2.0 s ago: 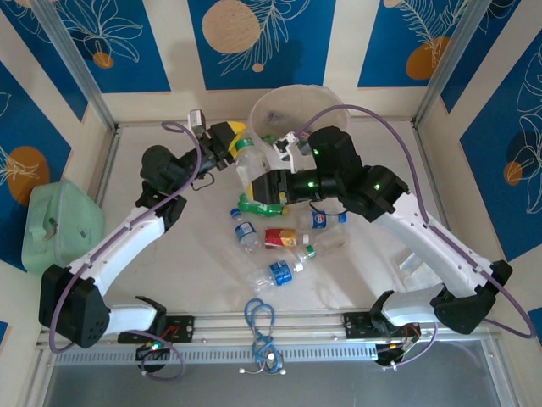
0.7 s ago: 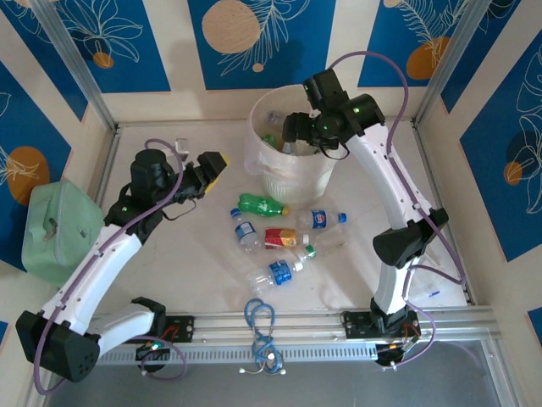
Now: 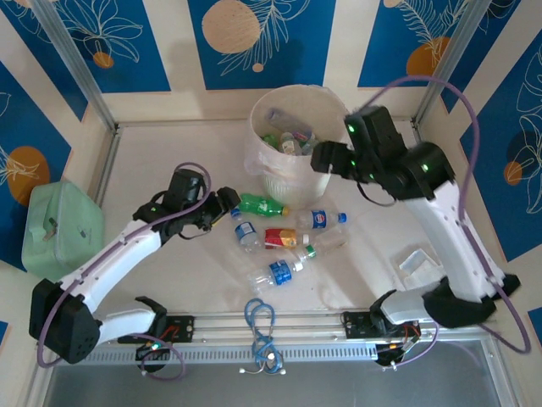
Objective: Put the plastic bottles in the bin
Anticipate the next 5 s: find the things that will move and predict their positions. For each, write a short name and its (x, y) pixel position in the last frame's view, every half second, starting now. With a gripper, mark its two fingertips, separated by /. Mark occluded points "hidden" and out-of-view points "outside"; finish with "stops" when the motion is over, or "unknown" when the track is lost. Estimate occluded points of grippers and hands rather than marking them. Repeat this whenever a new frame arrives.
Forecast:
water bottle with blue cap: (245, 231) (245, 231) (243, 232) (240, 227) (235, 199) (238, 163) (242, 142) (243, 136) (246, 129) (254, 118) (284, 117)
robot's left gripper: (222, 215)/(238, 202) (228, 233)/(247, 219) (232, 242)/(252, 229) (236, 241)/(250, 232) (234, 217)/(245, 206) (242, 166)/(243, 153) (247, 145)/(245, 132) (248, 138)/(244, 127) (249, 139)/(244, 126) (236, 139)/(237, 116) (207, 174)/(220, 158)
robot's right gripper: (320, 157)/(351, 161) (327, 203)/(356, 210) (320, 203)/(349, 211) (312, 207)/(341, 213) (288, 202)/(315, 206) (258, 169)/(279, 176) (254, 147)/(273, 159) (244, 148)/(261, 159) (245, 146)/(259, 155) (257, 132)/(271, 140) (295, 113)/(311, 121)

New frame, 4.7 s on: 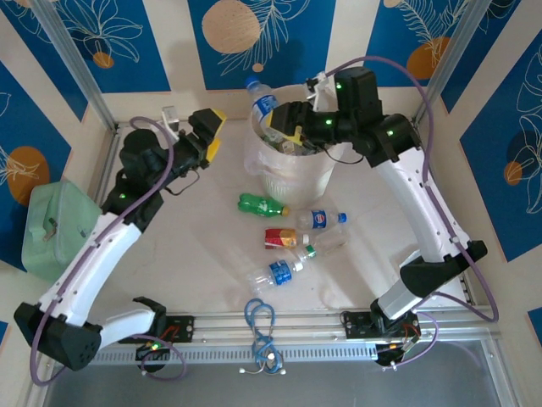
water bottle with blue cap: (267, 109) (293, 122) (318, 135) (324, 135) stops
blue-label bottle with white cap: (275, 275) (275, 275) (275, 275) (275, 275) (275, 275) (275, 275) (275, 275) (277, 255) (283, 196) (288, 137) (298, 127)
robot's left gripper: (219, 139)/(224, 116) (207, 183)/(222, 168) (209, 196)/(224, 182) (225, 218)/(242, 212) (251, 250)/(271, 259) (256, 264)/(276, 285) (255, 271)/(271, 291) (257, 274)/(267, 287) (266, 262)/(277, 274) (284, 188)/(298, 197) (286, 110)/(303, 108)
robot's right gripper: (269, 123)/(283, 132) (301, 116)/(319, 125) (310, 118)/(336, 127) (345, 196)/(371, 209) (340, 220)/(362, 238) (342, 217)/(364, 237) (345, 215)/(366, 237) (350, 214)/(368, 236) (350, 200)/(369, 221) (349, 185)/(368, 204) (346, 195)/(366, 213)

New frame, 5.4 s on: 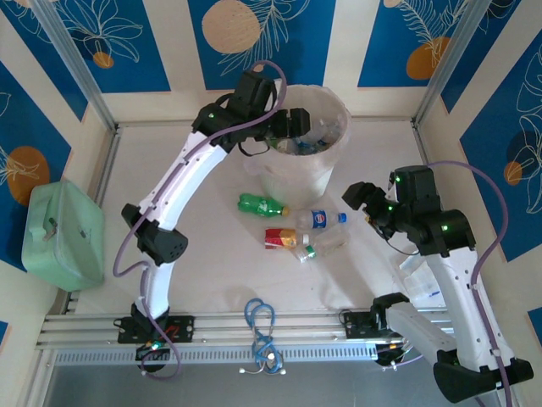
clear bottle with green and white neck label: (324, 244) (324, 244) (324, 244) (324, 244) (324, 244) (327, 235) (337, 213) (347, 191) (316, 137) (293, 116) (288, 125)
robot's left gripper: (279, 127)/(305, 124) (233, 136)/(265, 133) (223, 172)/(248, 166) (222, 189)/(245, 182) (225, 192)/(246, 185) (225, 193)/(246, 186) (225, 196)/(246, 189) (221, 196)/(242, 188) (220, 199)/(240, 189) (221, 205)/(241, 194) (218, 205)/(239, 189)
robot's right gripper: (348, 197)/(369, 216) (340, 214)/(361, 233) (333, 224)/(354, 245) (328, 223)/(348, 244) (329, 227)/(347, 246) (332, 232)/(347, 247) (342, 233)/(356, 245) (361, 181)/(376, 192) (328, 106)/(342, 116) (302, 93)/(320, 105) (300, 104)/(324, 118)

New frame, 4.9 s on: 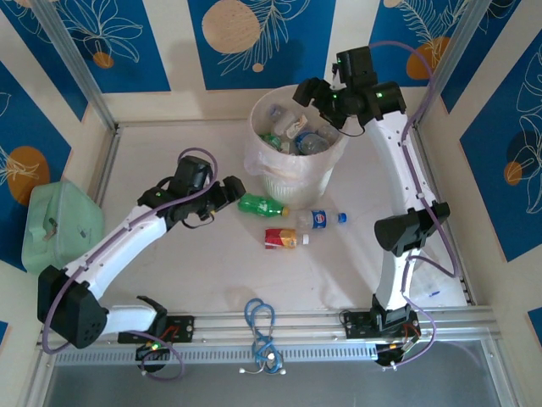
green bottle with yellow cap: (262, 205) (262, 205) (262, 205) (262, 206) (260, 211) (252, 210) (253, 191) (266, 165) (268, 160) (315, 101) (316, 112)
robot's left gripper: (218, 205)/(240, 191) (224, 218)/(240, 199) (235, 218)/(246, 197) (241, 214)/(251, 194) (244, 218)/(252, 202) (233, 217)/(242, 202) (225, 188)/(237, 176) (253, 156)/(261, 145) (253, 154)/(264, 137) (215, 149)/(234, 133) (216, 180)/(235, 167)
robot's right gripper: (299, 100)/(322, 114) (316, 149)/(342, 160) (321, 193)/(347, 203) (321, 196)/(347, 206) (325, 197)/(350, 208) (324, 198)/(349, 208) (296, 189)/(317, 195) (283, 187)/(294, 189) (286, 183)/(291, 183) (319, 126)/(326, 129) (323, 125)/(331, 128)

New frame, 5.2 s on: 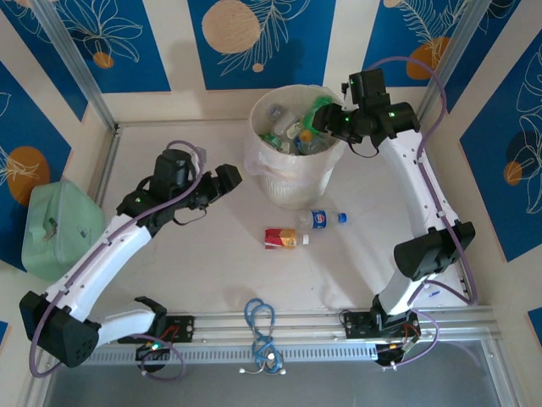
robot's left gripper: (222, 191)/(240, 178) (233, 209)/(252, 196) (234, 224)/(251, 207) (252, 245)/(268, 225) (263, 252)/(278, 230) (271, 250)/(285, 228) (261, 238)/(277, 219) (260, 246)/(276, 228) (254, 251)/(272, 232) (253, 261)/(270, 246) (217, 244)/(234, 225)
robot's right gripper: (319, 124)/(336, 129) (316, 120)/(335, 125) (329, 123)/(339, 126) (340, 191)/(359, 200) (326, 223)/(338, 234) (326, 224)/(339, 235) (327, 223)/(341, 234) (328, 222)/(343, 233) (328, 220)/(344, 233) (319, 230)/(341, 243) (292, 235)/(322, 238)

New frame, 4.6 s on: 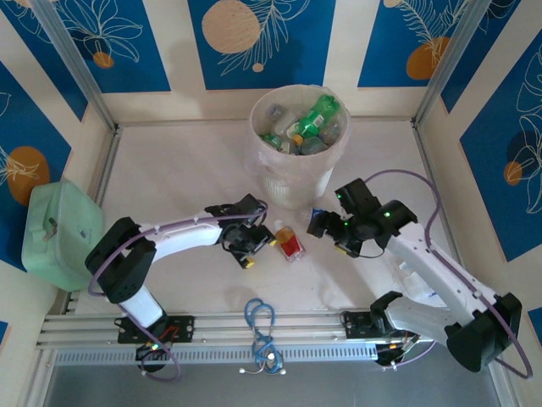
clear bottle with green cap: (288, 145) (288, 145) (282, 140) (278, 137) stops
water bottle with blue cap: (327, 136) (327, 136) (321, 132) (318, 130) (318, 130) (318, 130) hidden hidden hidden hidden hidden
blue-label bottle with white cap: (311, 145) (311, 145) (303, 142) (298, 140) stops
bottle with red and gold label: (289, 242) (296, 238) (296, 239) (296, 242) (293, 243) (265, 203) (262, 172) (260, 141) (257, 116) stops
robot's left gripper: (254, 261)/(271, 245) (209, 245)/(226, 227) (189, 241)/(208, 222) (189, 239)/(209, 222) (189, 238)/(208, 221) (183, 216)/(205, 200) (184, 207)/(206, 192) (187, 209)/(209, 196) (188, 209)/(210, 196) (192, 206)/(213, 192) (196, 211)/(216, 197)
robot's right gripper: (314, 233)/(338, 246) (288, 234)/(318, 233) (284, 244)/(309, 233) (289, 251)/(310, 242) (289, 255)/(303, 248) (267, 210)/(282, 203) (267, 105)/(282, 110) (258, 111)/(280, 122) (278, 132)/(306, 137) (323, 200)/(346, 213) (321, 197)/(341, 212)

